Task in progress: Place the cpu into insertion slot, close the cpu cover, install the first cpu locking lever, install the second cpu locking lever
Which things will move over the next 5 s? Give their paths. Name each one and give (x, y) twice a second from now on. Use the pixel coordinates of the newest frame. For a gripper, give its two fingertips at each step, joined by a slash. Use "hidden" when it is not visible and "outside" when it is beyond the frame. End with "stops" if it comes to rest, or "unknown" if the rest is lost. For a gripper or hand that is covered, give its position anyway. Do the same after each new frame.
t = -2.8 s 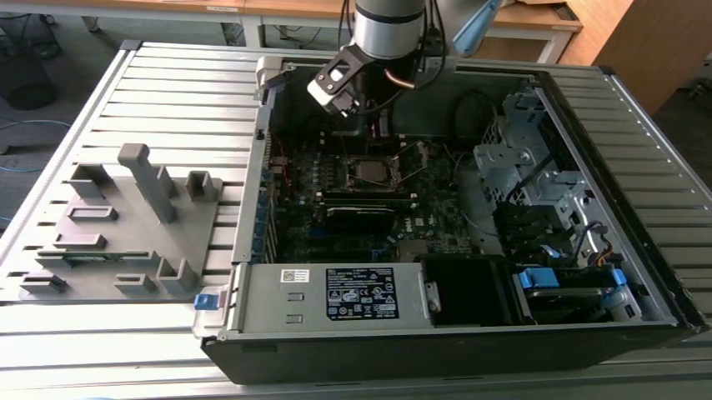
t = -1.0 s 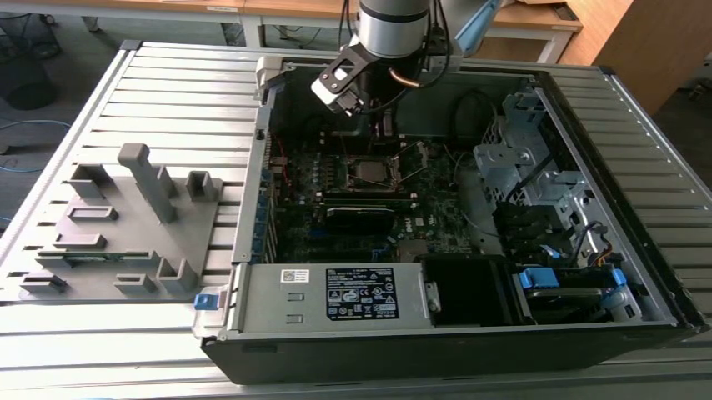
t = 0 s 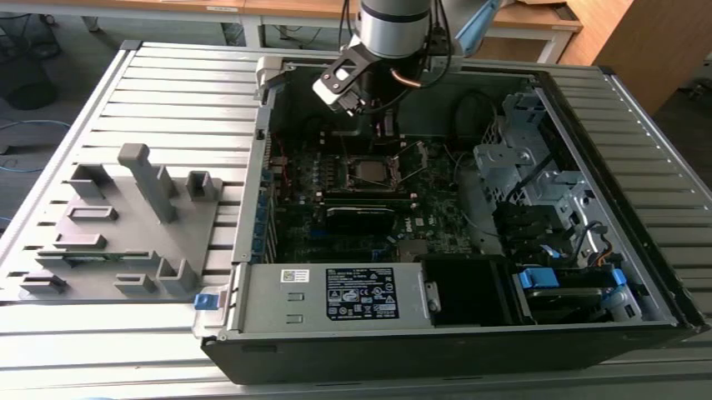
gripper: (381, 152)/(381, 152) (383, 152)/(383, 152) (387, 152)/(387, 152) (387, 152)/(387, 151) (388, 149)/(388, 148) (388, 147)/(388, 147) (391, 147)/(391, 147) (398, 147)/(398, 147) (406, 147)/(406, 147) (414, 147)/(414, 147) (421, 147)/(421, 147)

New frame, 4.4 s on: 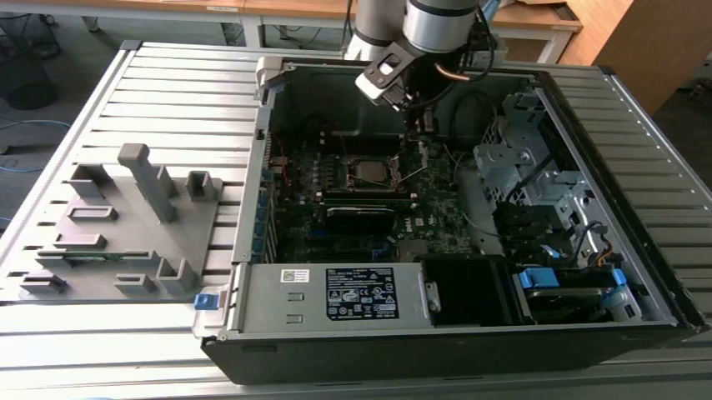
gripper: (412, 147)/(412, 147) (420, 147)/(420, 147) (426, 147)/(426, 147) (434, 147)/(434, 147) (439, 148)/(439, 147) (440, 150)/(440, 150) (440, 151)/(440, 150) (438, 151)/(438, 150) stops

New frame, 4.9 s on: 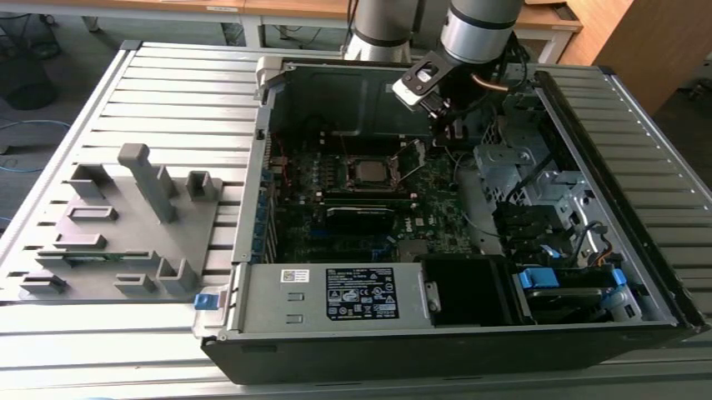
metal CPU socket cover: (408, 160) (399, 163) (389, 166) (379, 169) (372, 171) stops
gripper: (435, 151)/(435, 151) (428, 151)/(428, 151) (415, 152)/(415, 152) (402, 152)/(402, 152) (396, 153)/(395, 152) stops

